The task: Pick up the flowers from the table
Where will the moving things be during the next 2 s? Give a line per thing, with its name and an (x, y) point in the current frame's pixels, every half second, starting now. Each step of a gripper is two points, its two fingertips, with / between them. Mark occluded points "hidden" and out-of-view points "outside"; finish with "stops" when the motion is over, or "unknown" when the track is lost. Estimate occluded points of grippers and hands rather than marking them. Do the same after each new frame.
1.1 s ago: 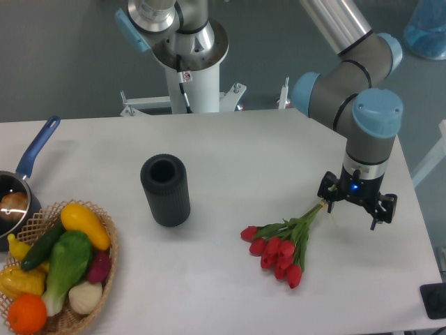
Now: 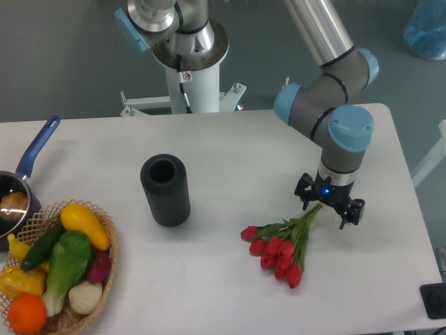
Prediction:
bunch of red tulips: (289, 240) (289, 240) (287, 240) (306, 240) (325, 241)
robot gripper: (305, 209)/(341, 228) (293, 218)/(328, 238) (281, 227)/(306, 240) (306, 224)/(324, 233) (331, 221)/(342, 225)

